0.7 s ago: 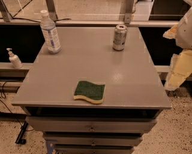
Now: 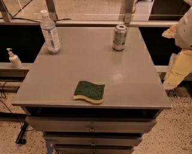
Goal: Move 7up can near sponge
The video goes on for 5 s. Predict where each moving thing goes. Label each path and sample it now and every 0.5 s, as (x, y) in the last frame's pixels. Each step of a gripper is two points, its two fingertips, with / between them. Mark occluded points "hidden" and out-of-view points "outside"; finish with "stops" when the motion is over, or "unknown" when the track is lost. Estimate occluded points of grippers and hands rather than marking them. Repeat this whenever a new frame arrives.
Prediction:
silver 7up can: (120, 38) (120, 38) (120, 38) (120, 38) (120, 38) (120, 38) (120, 38) (119, 38) (117, 38) (116, 39) (113, 39)
gripper with yellow fingers: (167, 87)/(164, 35) (160, 80)/(163, 35) (153, 73)/(162, 35) (146, 66)/(160, 36) (140, 58)/(154, 37) (138, 58)/(152, 38) (127, 54)/(142, 35) (115, 46)/(130, 31) (110, 36)/(119, 28) (109, 36)/(116, 30) (107, 35)/(113, 29)

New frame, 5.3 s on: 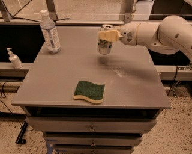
silver 7up can: (105, 39) (98, 47) (98, 54) (102, 60) (105, 66) stops
gripper with yellow fingers: (99, 35)/(106, 29) (91, 43)/(99, 36) (91, 50)/(98, 43) (94, 57)/(101, 49) (97, 64)/(104, 55) (97, 64)/(104, 55) (97, 64)/(104, 55) (96, 65)/(105, 55) (93, 69)/(109, 51) (109, 70)/(126, 50) (126, 71)/(143, 48)

